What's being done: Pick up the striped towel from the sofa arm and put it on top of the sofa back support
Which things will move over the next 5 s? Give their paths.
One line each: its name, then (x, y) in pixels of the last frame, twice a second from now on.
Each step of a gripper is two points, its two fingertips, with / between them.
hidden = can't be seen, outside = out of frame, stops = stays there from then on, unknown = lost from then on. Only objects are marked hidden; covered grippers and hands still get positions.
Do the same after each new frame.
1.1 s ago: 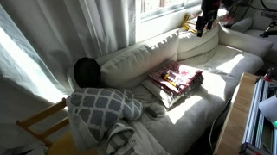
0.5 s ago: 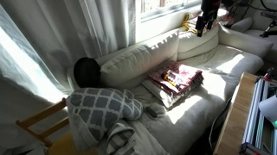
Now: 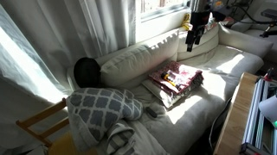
striped towel: (120, 138) (120, 138) (120, 138) (120, 138) (120, 138) (120, 138) (120, 138) (120, 138) (120, 137) (117, 131) (113, 114)
gripper: (196, 45)/(189, 51) (176, 71)/(173, 80) (172, 76)/(170, 85) (153, 94)/(154, 107) (136, 116)/(137, 131) (130, 121)/(131, 136) (130, 119)/(129, 133) (129, 125)/(128, 136) (125, 129)/(125, 132) (118, 117)/(118, 118) (114, 86)/(114, 86)

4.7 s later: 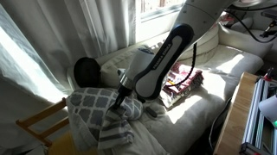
striped towel: (116, 129) (112, 107) (113, 90) (116, 75) (117, 60) (112, 48) (109, 46) (109, 45) (113, 53) (114, 55) (115, 55)
gripper: (115, 108)/(115, 109) (115, 82)/(114, 83) (115, 82)/(114, 82) (118, 56)/(118, 56) (117, 48)/(117, 48) (112, 35)/(112, 35) (110, 33)/(110, 33) (111, 29)/(110, 29) (117, 46)/(117, 46) (121, 51)/(118, 52) (125, 46)/(116, 48)

